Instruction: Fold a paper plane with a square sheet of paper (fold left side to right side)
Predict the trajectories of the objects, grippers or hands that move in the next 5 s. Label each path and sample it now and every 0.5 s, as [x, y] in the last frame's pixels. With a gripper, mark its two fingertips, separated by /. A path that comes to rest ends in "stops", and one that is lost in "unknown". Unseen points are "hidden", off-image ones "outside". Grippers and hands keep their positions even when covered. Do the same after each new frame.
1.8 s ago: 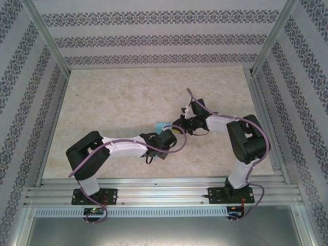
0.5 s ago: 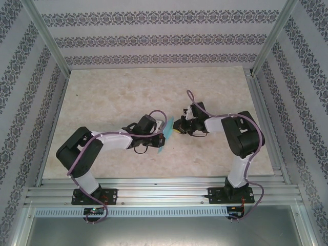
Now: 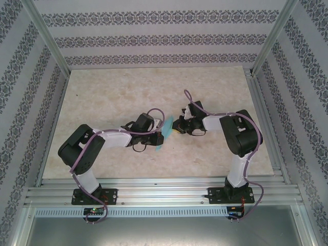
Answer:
robot's left gripper: [163, 141]/[163, 141] [163, 137]/[166, 137] [161, 134]/[166, 135] [162, 131]/[169, 133] [166, 134]/[174, 138] [168, 135]/[169, 136] [167, 133]/[167, 133] [166, 133]/[166, 133] [164, 134]/[164, 134] stops

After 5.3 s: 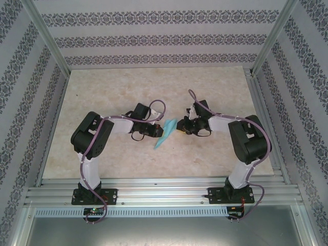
robot's left gripper: [163, 134]/[163, 134] [164, 135]/[164, 135] [164, 135]/[164, 135] [164, 135]/[164, 135] [159, 136]/[161, 137] [159, 136]/[161, 137] [163, 144]/[165, 144] stops
robot's right gripper: [176, 129]/[177, 130] [168, 128]/[169, 129] [167, 131]/[168, 132] [167, 132]/[168, 132] [167, 132]/[168, 132] [167, 132]/[168, 132] [167, 132]/[168, 133] [167, 132]/[168, 133] [167, 132]/[168, 133] [168, 130]/[169, 131] [164, 134]/[164, 134]

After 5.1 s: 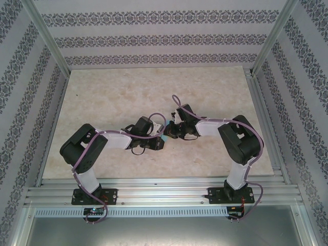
robot's left gripper: [162, 146]/[164, 146] [162, 146]/[164, 146] [162, 146]/[164, 147] [162, 146]/[164, 147] [163, 146]/[164, 147] [163, 147]/[164, 147] [163, 147]/[164, 148] [161, 151]/[162, 152] [157, 158]/[158, 159] [158, 149]/[159, 150] [164, 150]/[165, 150]
robot's right gripper: [163, 134]/[164, 135] [163, 135]/[163, 135] [168, 129]/[168, 129] [175, 120]/[175, 120] [179, 115]/[179, 116] [164, 131]/[165, 131] stops

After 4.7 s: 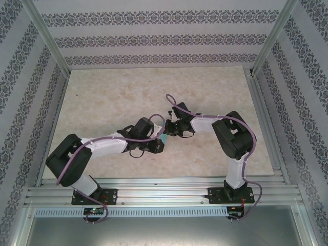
light blue folded paper: [164, 134] [164, 134] [164, 134] [164, 134] [165, 134] [165, 134] [169, 134] stops
robot's left gripper: [163, 149]/[163, 149] [164, 150]/[165, 150] [161, 154]/[161, 154] [157, 150]/[158, 150] [142, 133]/[147, 132] [134, 131]/[142, 129] [139, 132]/[147, 131] [161, 126]/[167, 125] [169, 124]/[174, 123] [148, 117]/[154, 114] [137, 124]/[143, 120]
robot's right gripper: [163, 133]/[164, 133] [163, 132]/[164, 133] [163, 132]/[164, 133] [162, 132]/[164, 132] [168, 123]/[176, 125] [163, 131]/[173, 131] [175, 135]/[175, 135] [180, 137]/[183, 137] [173, 136]/[179, 136] [161, 140]/[172, 138] [163, 142]/[173, 139]

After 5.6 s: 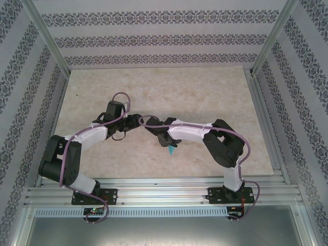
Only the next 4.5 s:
light blue folded paper: [172, 134] [173, 129] [174, 124] [178, 119] [179, 116] [180, 113] [180, 111] stops
robot's left gripper: [136, 125]/[143, 121] [135, 126]/[142, 122] [130, 120]/[138, 117] [117, 123]/[129, 118] [115, 124]/[128, 120] [115, 125]/[128, 121] [114, 125]/[128, 121] [111, 125]/[127, 121] [91, 121]/[109, 113] [81, 124]/[100, 118]
robot's right gripper: [168, 141]/[175, 139] [170, 142]/[175, 141] [176, 134]/[176, 134] [180, 124]/[180, 124] [180, 123]/[183, 123] [182, 119]/[182, 119] [182, 117]/[184, 117] [183, 107]/[190, 107] [210, 109]/[229, 112] [222, 116]/[239, 120]

